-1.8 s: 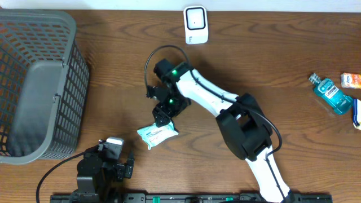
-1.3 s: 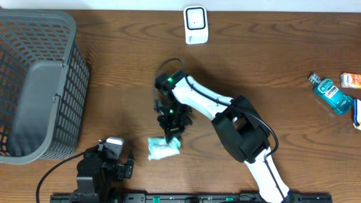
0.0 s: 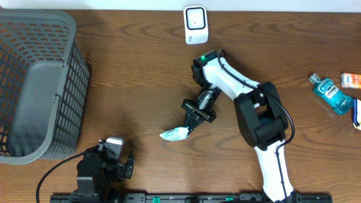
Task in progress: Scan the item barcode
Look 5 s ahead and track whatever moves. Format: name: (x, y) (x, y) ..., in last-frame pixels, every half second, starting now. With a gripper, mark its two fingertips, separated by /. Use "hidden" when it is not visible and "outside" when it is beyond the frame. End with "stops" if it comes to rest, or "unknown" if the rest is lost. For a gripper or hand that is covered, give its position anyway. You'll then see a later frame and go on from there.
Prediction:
mint green wipes packet: (175, 134) (181, 130) (195, 129) (190, 121) (190, 119) (190, 119) (190, 119) (190, 119) (190, 120) stops
robot's right gripper: (185, 134)/(185, 134) (190, 131)/(191, 131) (201, 129)/(201, 130) (198, 104)/(209, 122) (197, 102)/(212, 115) (190, 87)/(195, 88) (193, 89)/(193, 89) (189, 107)/(189, 107) (190, 106)/(190, 106) (188, 98)/(188, 98) (197, 111)/(197, 111)

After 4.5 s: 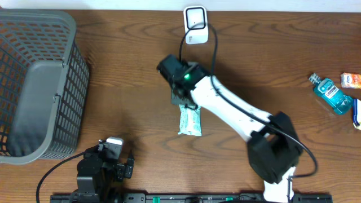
mint green wipes packet: (190, 120) (192, 121) (192, 121) (193, 121) (193, 121) stops
robot's right gripper: (188, 98)/(188, 98) (197, 111)/(197, 111) (194, 101)/(194, 101) (201, 109)/(201, 109) (197, 107)/(197, 107) (204, 112)/(204, 112) (203, 105)/(203, 105) (211, 111)/(211, 111) (203, 106)/(203, 106) (207, 116)/(207, 116) (206, 119)/(206, 119)

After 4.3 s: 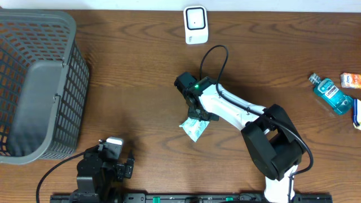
mint green wipes packet: (197, 125) (196, 123) (195, 120) (193, 118) (195, 113) (196, 110) (196, 110) (195, 113) (193, 117) stops
robot's right gripper: (206, 116)/(206, 116) (202, 109)/(208, 110) (204, 131)/(204, 131) (187, 139)/(187, 139) (184, 123)/(185, 123) (187, 101)/(190, 102) (216, 87)/(216, 87) (210, 101)/(210, 101) (208, 120)/(208, 120) (197, 91)/(216, 92) (184, 108)/(198, 103)

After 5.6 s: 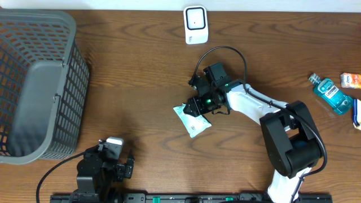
mint green wipes packet: (192, 119) (192, 120) (196, 111) (205, 112) (212, 122) (214, 132) (213, 125) (218, 114) (222, 82) (214, 32) (206, 11)
robot's right gripper: (184, 112)/(193, 109) (189, 112)/(189, 112) (195, 104)/(195, 104) (202, 108)/(202, 108) (207, 114)/(207, 114) (211, 122)/(211, 122) (212, 110)/(212, 110) (220, 106)/(220, 106) (228, 75)/(228, 75) (210, 25)/(211, 25) (208, 13)/(208, 13)

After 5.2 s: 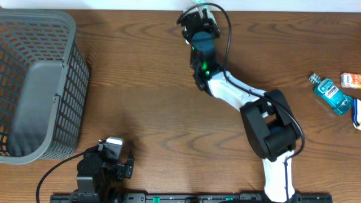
mint green wipes packet: (202, 10) (197, 10) (195, 16) (248, 6) hidden (329, 77) (335, 70) stops
robot's right gripper: (201, 8)/(201, 8) (192, 5)/(192, 5) (189, 14)/(189, 13) outside (316, 38)/(316, 38) (337, 59)/(344, 63) (310, 42)/(332, 58) (312, 20)/(346, 32) (322, 98)/outside (298, 166)/(343, 159) (298, 167)/(343, 161)

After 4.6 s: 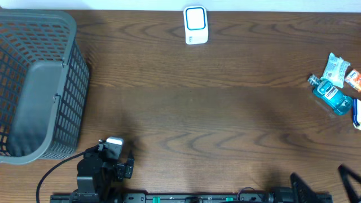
robot's left gripper: (101, 145)/(130, 151) (101, 145)/(130, 151) (101, 145)/(130, 151) (101, 145)/(130, 151) (101, 145)/(130, 151) (101, 145)/(130, 151) (101, 145)/(130, 151) (101, 145)/(130, 151) (101, 145)/(130, 151) (101, 145)/(130, 151) (99, 118)/(129, 124)
robot's right gripper: (294, 172)/(337, 166) (300, 162)/(346, 156) (296, 147)/(343, 137) (277, 117)/(317, 109) (263, 111)/(296, 107) (261, 113)/(291, 111) (260, 115)/(290, 115) stops

